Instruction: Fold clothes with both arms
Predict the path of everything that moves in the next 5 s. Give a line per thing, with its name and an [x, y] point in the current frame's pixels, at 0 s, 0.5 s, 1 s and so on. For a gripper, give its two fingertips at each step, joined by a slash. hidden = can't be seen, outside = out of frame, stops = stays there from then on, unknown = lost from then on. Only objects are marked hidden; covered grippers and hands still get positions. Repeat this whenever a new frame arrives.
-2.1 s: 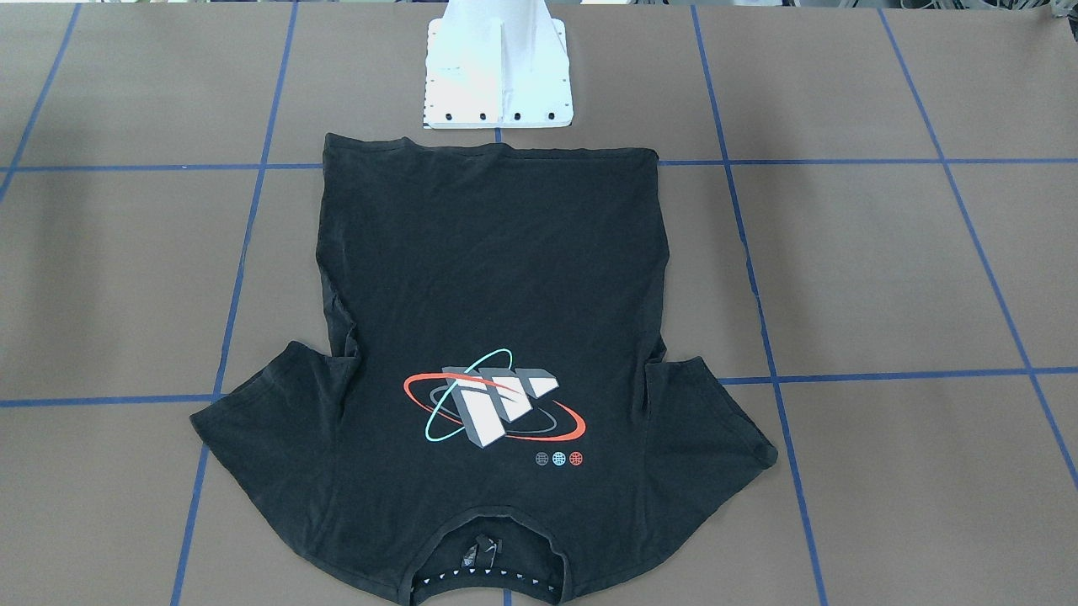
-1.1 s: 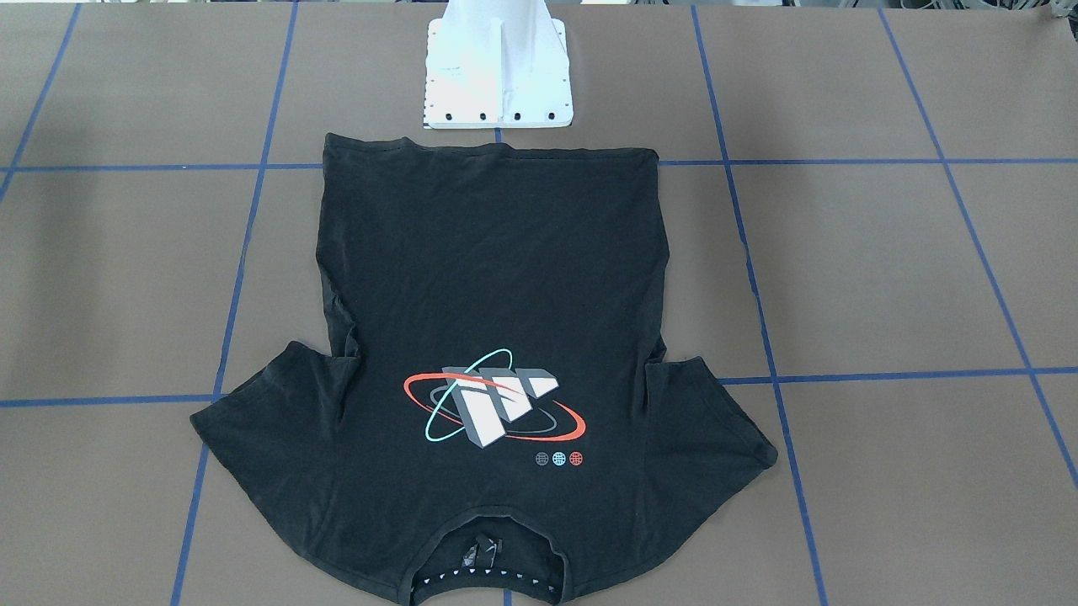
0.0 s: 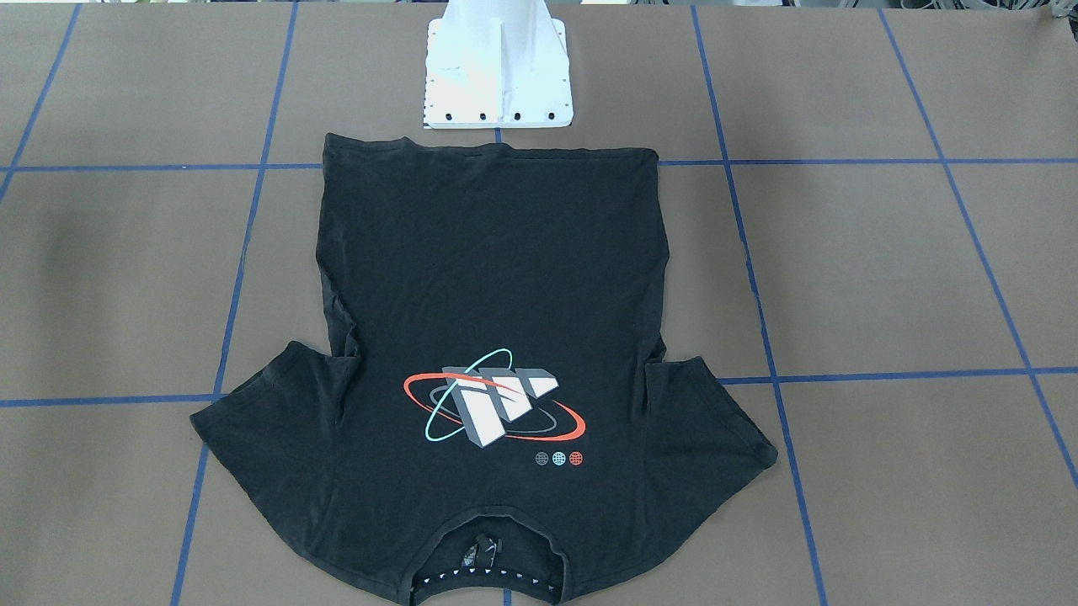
robot's left gripper: outside outside outside outside outside outside outside outside outside outside/[1070, 212] [1056, 356]/[988, 326]
robot's right gripper: outside [63, 383]/outside [165, 400]/[105, 407] [208, 405]/[154, 415] [221, 410]/[173, 421] [202, 419]/[198, 420] [238, 425]/[238, 425] [364, 441]/[364, 441] [408, 440]/[407, 440] [431, 428]/[410, 431] [432, 399]/[374, 410]

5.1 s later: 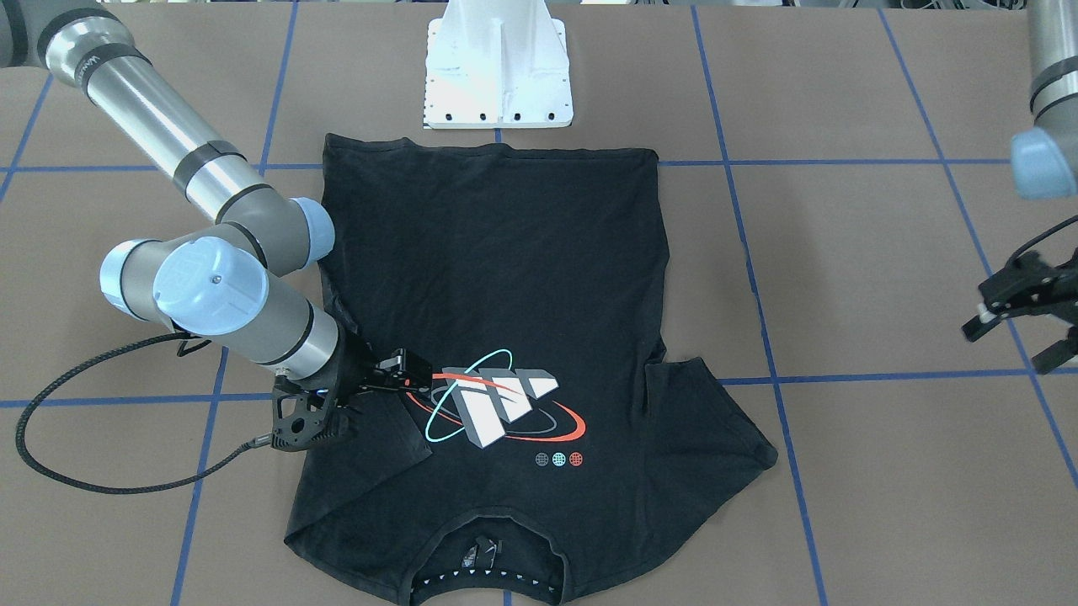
robot's left gripper: [1021, 373]/[956, 343] [930, 407]/[868, 387] [858, 476]/[796, 465] [798, 481]/[764, 474] [792, 480]/[762, 473] [788, 459]/[758, 452] [791, 447]/[762, 440] [788, 448]/[759, 441] [783, 452]/[755, 445] [780, 453]/[758, 448] [762, 447]/[762, 447]
robot's right gripper: [425, 392]/[365, 404] [378, 346]/[323, 361] [310, 328]/[257, 342] [291, 315]/[238, 329] stops

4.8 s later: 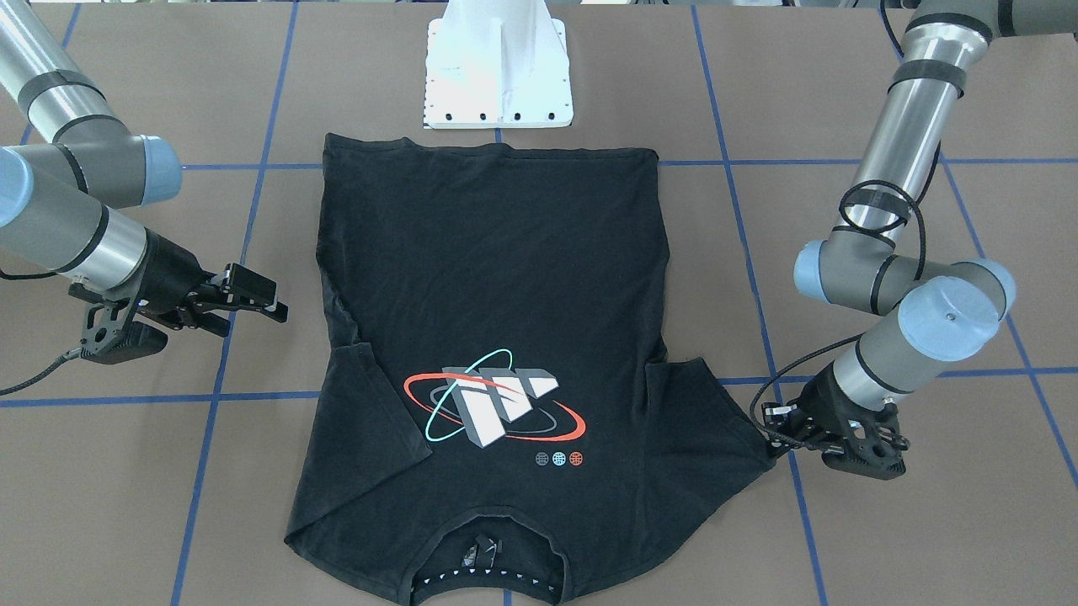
robot's left gripper: [768, 452]/[768, 451] [724, 424]/[724, 424] [626, 437]/[626, 437] [591, 444]/[591, 444] [593, 441]/[564, 440] [600, 431]/[544, 426] [623, 414]/[569, 407] [629, 406]/[576, 399] stops
robot's right gripper: [285, 316]/[233, 330] [284, 315]/[232, 330] [280, 316]/[227, 330] [275, 315]/[222, 328] [283, 314]/[231, 325] [346, 268]/[300, 264] [366, 194]/[325, 186] [378, 145]/[334, 136] [375, 138]/[332, 129] [364, 143]/[320, 132] [361, 146]/[319, 133]

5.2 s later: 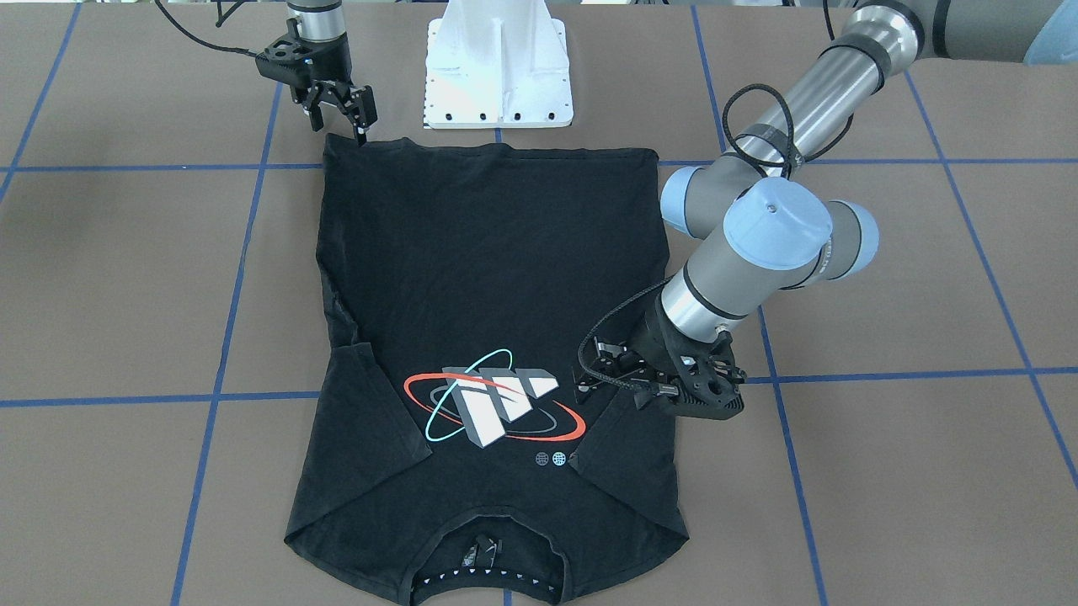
robot's left gripper: [634, 405]/[580, 399] [638, 405]/[583, 399] [641, 405]/[587, 399] [644, 398]/[590, 393] [650, 304]/[604, 301] [653, 203]/[612, 202] [654, 176]/[617, 177] [657, 160]/[624, 164] [651, 154]/[625, 158] [637, 154]/[634, 154] [618, 110]/[617, 111]
robot's right gripper: [361, 145]/[322, 130] [355, 145]/[327, 134] [348, 146]/[330, 139] [338, 141]/[338, 140] [329, 125]/[329, 124] [329, 122]/[329, 122] [331, 122]/[331, 122] [333, 121]/[333, 121] [334, 121]/[333, 121] [335, 120]/[334, 120] [330, 110]/[329, 110]

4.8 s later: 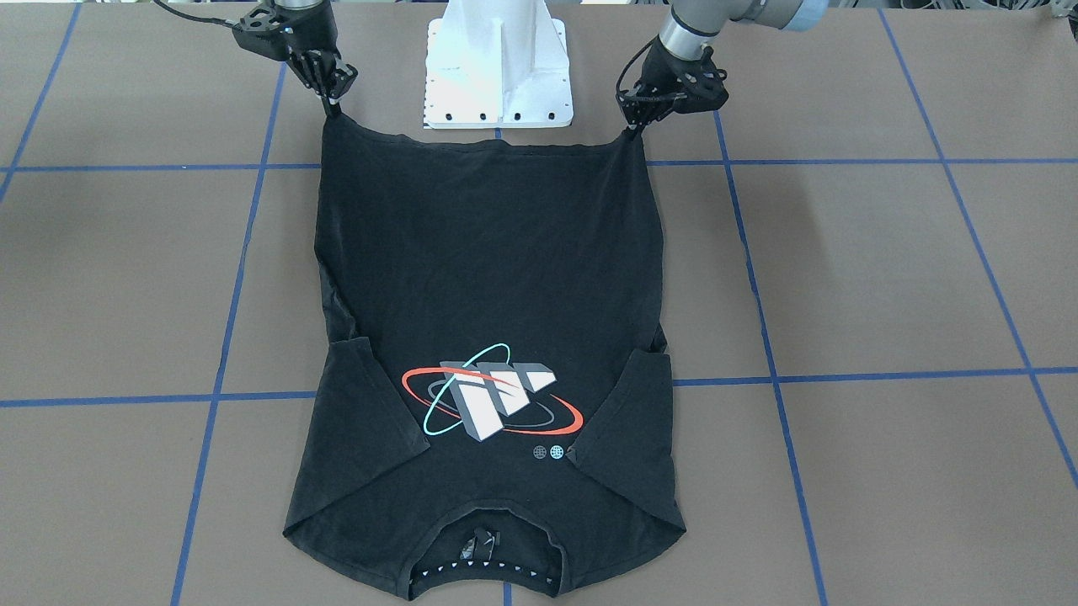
black printed T-shirt: [487, 369] [490, 343] [492, 354] [494, 373] [497, 400] [499, 411] [500, 414] [507, 434] [514, 454] [522, 472] [530, 475]
robot's left gripper: [626, 132]/[624, 132] [608, 80]/[606, 80] [612, 99]/[610, 99] [654, 195]/[652, 196] [683, 298]/[681, 299] [702, 387]/[701, 388] [699, 431]/[697, 432] [706, 463]/[705, 464] [718, 474]/[716, 475] [742, 490]/[740, 491] [755, 494]/[753, 495]
robot's right gripper: [334, 114]/[333, 114] [321, 101]/[320, 101] [321, 115]/[321, 115] [307, 197]/[307, 196] [274, 293]/[273, 293] [256, 374]/[256, 374] [265, 420]/[265, 419] [283, 456]/[282, 456] [280, 498]/[279, 497] [278, 522]/[277, 522] [304, 543]/[303, 542]

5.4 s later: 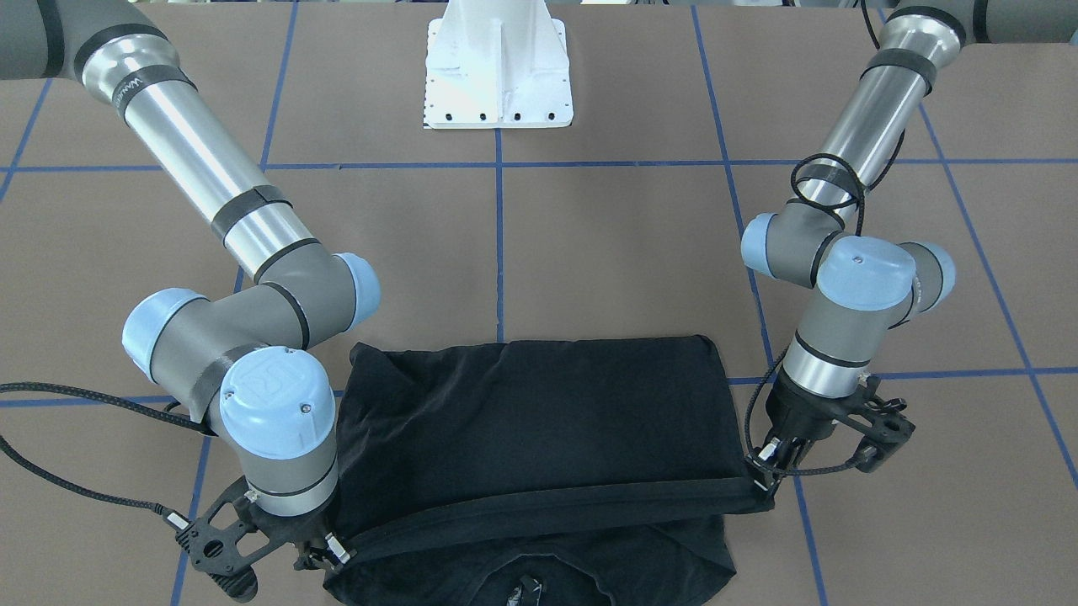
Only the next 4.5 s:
black printed T-shirt: [536, 478] [536, 478] [536, 478] [536, 478] [535, 478] [535, 477] [534, 477] [514, 442] [462, 354] [435, 306]
robot's left gripper: [763, 496]/[759, 499] [778, 497]/[764, 508] [781, 498]/[765, 510] [778, 494]/[759, 507] [780, 492]/[760, 506] [780, 492]/[760, 506] [780, 492]/[760, 506] [778, 492]/[759, 505] [760, 475]/[740, 487] [717, 403]/[695, 411]
robot's right gripper: [313, 555]/[312, 555] [322, 561]/[320, 559] [354, 571]/[317, 534] [345, 441]/[312, 412] [359, 379]/[326, 353] [372, 367]/[340, 342] [369, 358]/[358, 350] [353, 329]/[352, 328] [354, 191]/[353, 190] [364, 92]/[363, 91]

